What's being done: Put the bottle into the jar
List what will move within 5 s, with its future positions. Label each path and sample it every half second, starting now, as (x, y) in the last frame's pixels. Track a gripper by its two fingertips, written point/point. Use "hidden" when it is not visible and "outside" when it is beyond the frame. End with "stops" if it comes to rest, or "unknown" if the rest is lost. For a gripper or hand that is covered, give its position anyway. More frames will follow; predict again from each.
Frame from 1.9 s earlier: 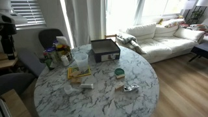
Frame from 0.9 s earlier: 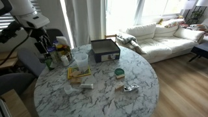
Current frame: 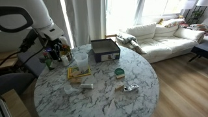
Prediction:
gripper: (61, 61)/(62, 52) (66, 63)/(65, 54) (54, 58)/(51, 50) (54, 59)/(51, 50) (47, 61)/(49, 52) (45, 58)/(48, 54) (44, 60)/(49, 53) (42, 58)/(46, 54) (44, 57)/(46, 55) (45, 58)/(47, 56) (41, 57)/(43, 54)

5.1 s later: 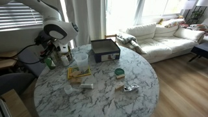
green bottle with red cap: (49, 62) (51, 54) (54, 46) (64, 48) (75, 49) (78, 50) (77, 50) (76, 51) (80, 63) (90, 72) (99, 70)
clear plastic jar: (82, 62) (82, 62) (82, 62) (82, 62) (82, 62) (82, 62) (82, 62) (82, 62) (81, 65) (89, 67) (99, 66)
gripper: (41, 57)/(43, 54) (40, 51)/(41, 48) (46, 40)/(47, 38) (61, 39)/(62, 37) (69, 43)/(69, 41) (72, 45)/(73, 43) (72, 44)/(73, 42) (71, 44)/(73, 42) (71, 45)/(75, 42) (71, 45)/(76, 41) (73, 47)/(77, 42)

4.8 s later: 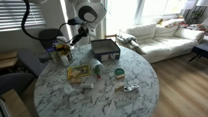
green bottle with red cap: (97, 71) (102, 70) (106, 69) stops
clear plastic jar: (97, 66) (101, 65) (104, 64) stops
gripper: (72, 46)/(77, 42) (73, 47)/(77, 42) (74, 47)/(78, 42) (85, 53)/(87, 47) (86, 53)/(87, 47) (99, 61)/(100, 53) (104, 62)/(104, 54) (105, 65)/(104, 56) (107, 67)/(104, 58) (105, 66)/(103, 60) (104, 61)/(104, 59)

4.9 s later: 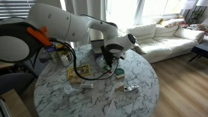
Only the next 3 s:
green bottle with red cap: (106, 68) (106, 66) (109, 66) (110, 66) (109, 66) stops
clear plastic jar: (104, 64) (104, 62) (108, 63) (109, 64) (107, 66) (105, 65) (105, 65)
gripper: (104, 61)/(104, 60) (104, 59)/(103, 58) (106, 60)/(105, 59) (105, 62)/(104, 61) (104, 63)/(102, 62) (106, 56)/(101, 53) (113, 46)/(105, 42)

